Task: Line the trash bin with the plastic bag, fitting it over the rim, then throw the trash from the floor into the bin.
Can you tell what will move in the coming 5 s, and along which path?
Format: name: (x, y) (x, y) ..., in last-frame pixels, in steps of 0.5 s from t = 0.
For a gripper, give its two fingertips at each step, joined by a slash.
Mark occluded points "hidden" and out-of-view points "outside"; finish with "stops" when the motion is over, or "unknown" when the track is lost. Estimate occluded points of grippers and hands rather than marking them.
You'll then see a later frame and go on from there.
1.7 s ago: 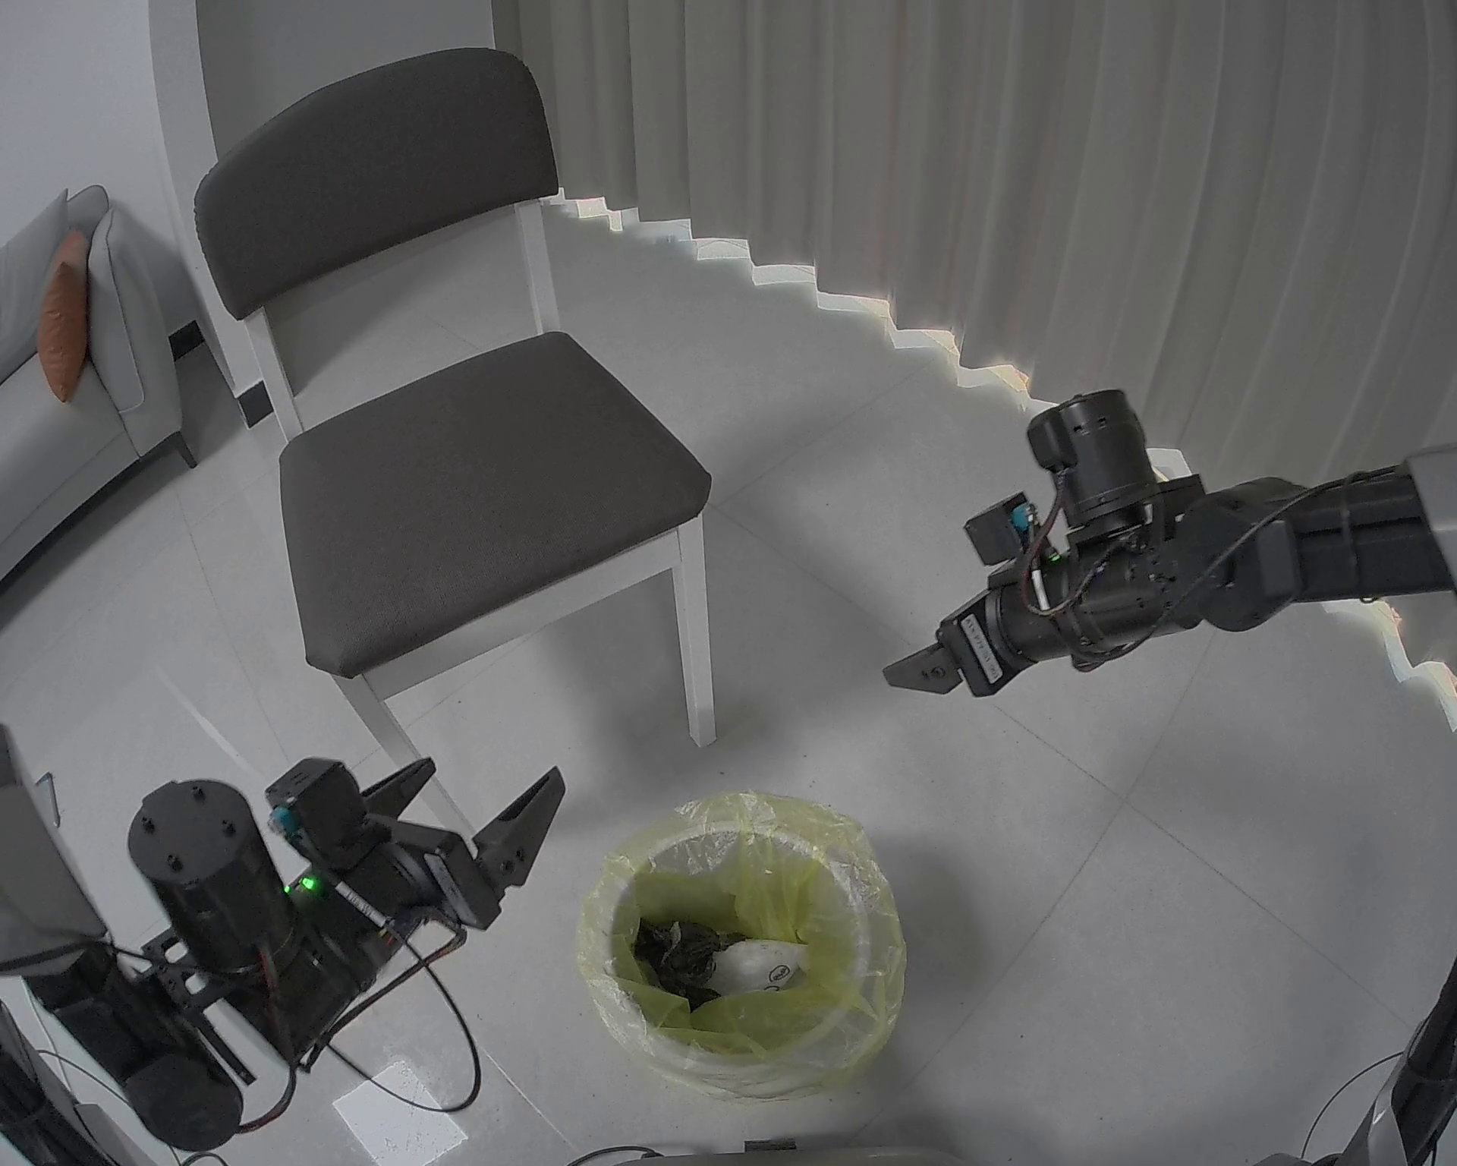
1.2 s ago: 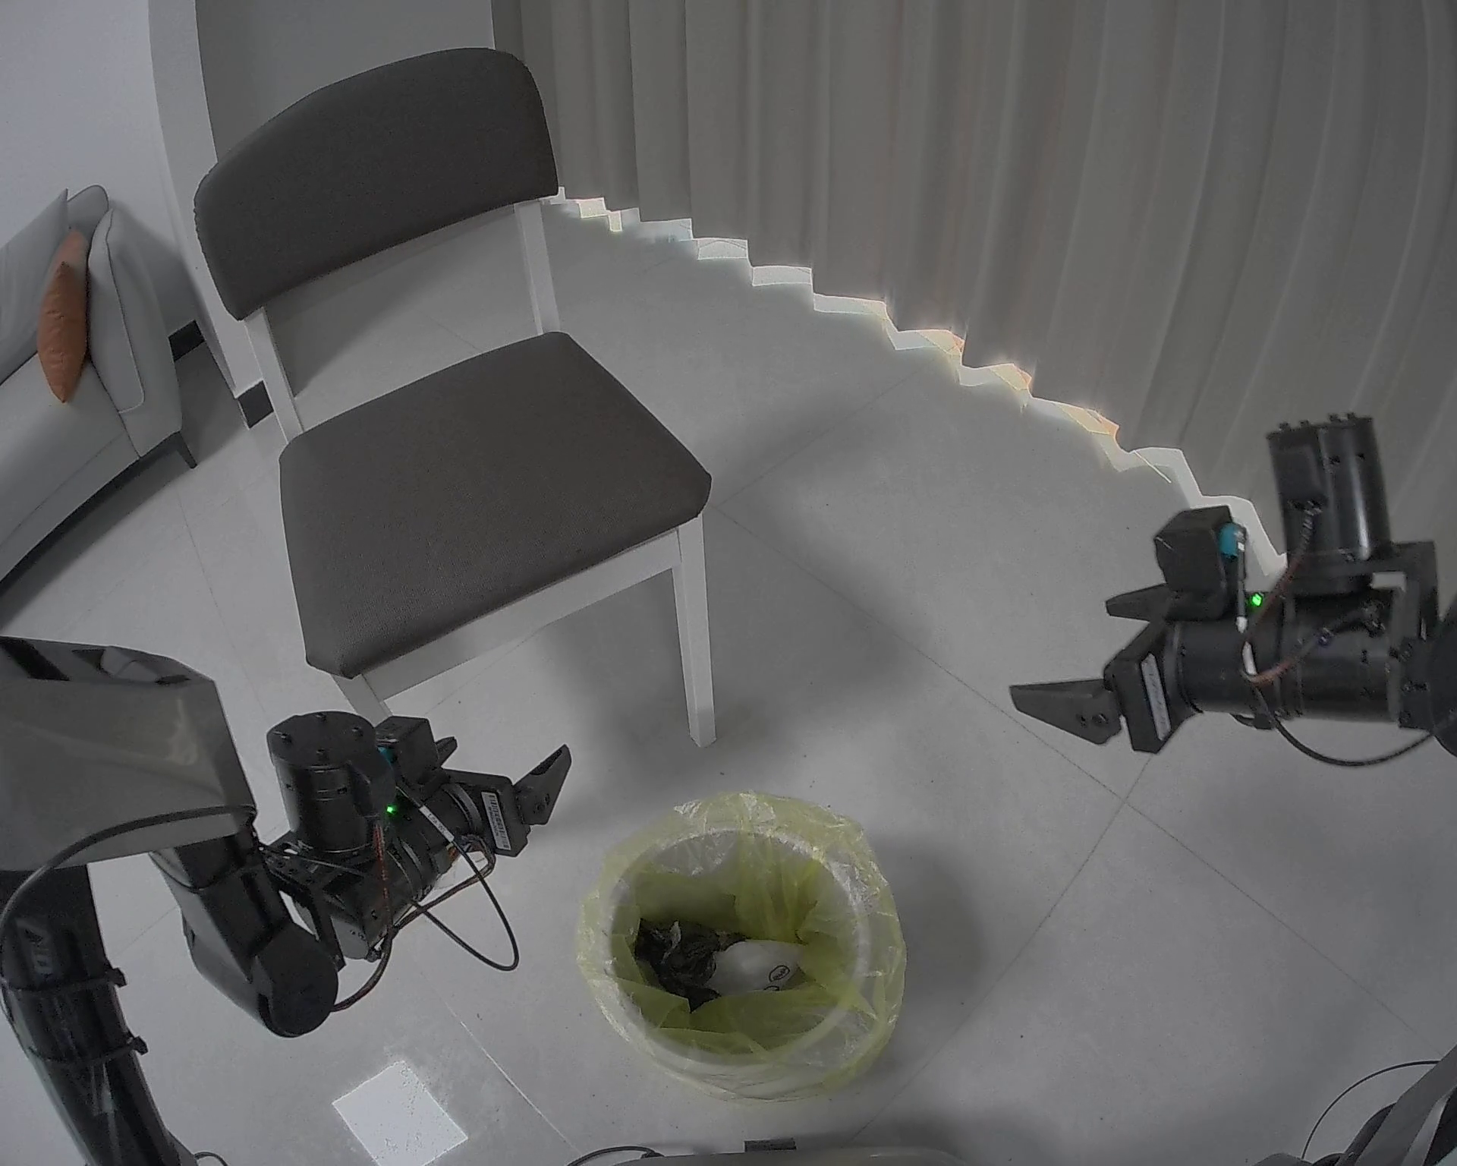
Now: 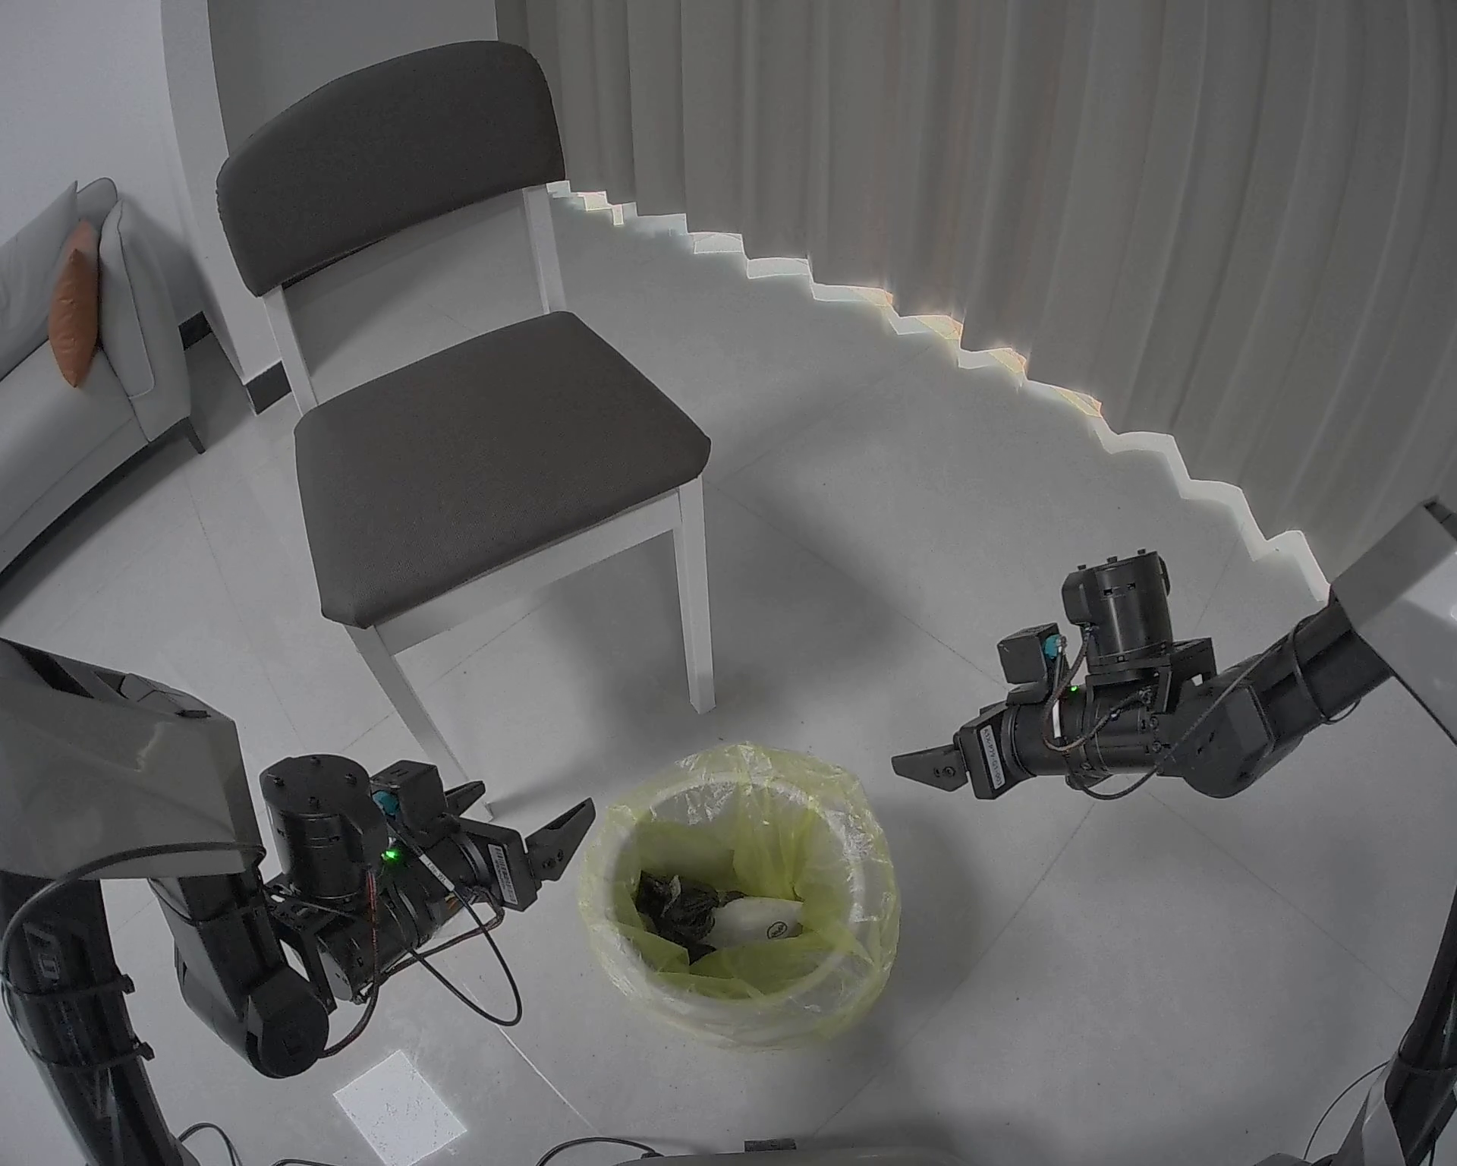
robot's left gripper: (486, 792)/(591, 814) (482, 795)/(587, 812) (468, 793)/(574, 804) (463, 795)/(569, 805) stops
robot's right gripper: (899, 762)/(984, 719) (882, 761)/(958, 734) (871, 804)/(940, 782) (841, 831)/(910, 803) (870, 820)/(873, 819) (866, 818)/(873, 816) (820, 820)/(883, 805) (820, 838)/(884, 820) (852, 835)/(856, 834) (856, 805)/(859, 804) (880, 887)/(883, 887)

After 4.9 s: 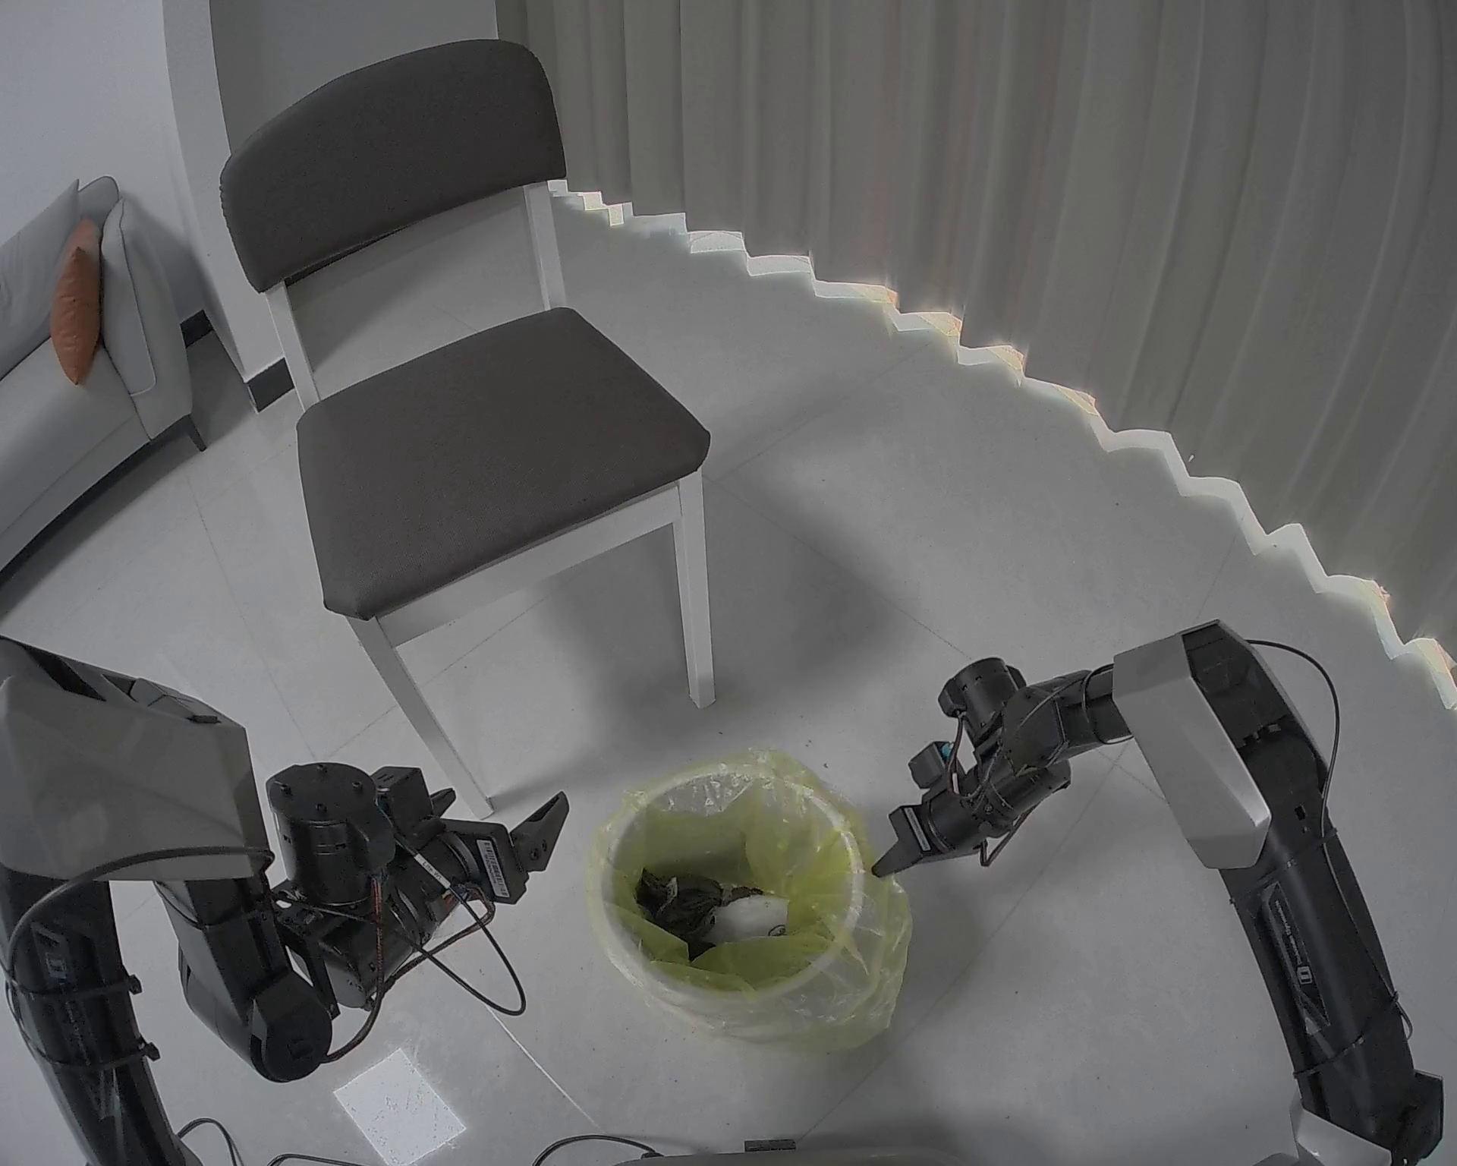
robot's left gripper: (457, 799)/(565, 808) (458, 802)/(565, 811) (454, 798)/(561, 806) (444, 764)/(554, 771) (387, 716)/(502, 723) (244, 715)/(353, 731) (78, 822)/(153, 877) (69, 952)/(173, 1025) (77, 976)/(183, 1034) stops
robot's right gripper: (878, 874)/(881, 873) (879, 902)/(882, 902) (863, 881)/(910, 870) (906, 750)/(968, 736) (1073, 624)/(1138, 607) (1347, 576)/(1384, 549) outside (1430, 984)/outside (1367, 991)/(1449, 911) (1382, 975)/outside (1400, 950)/outside

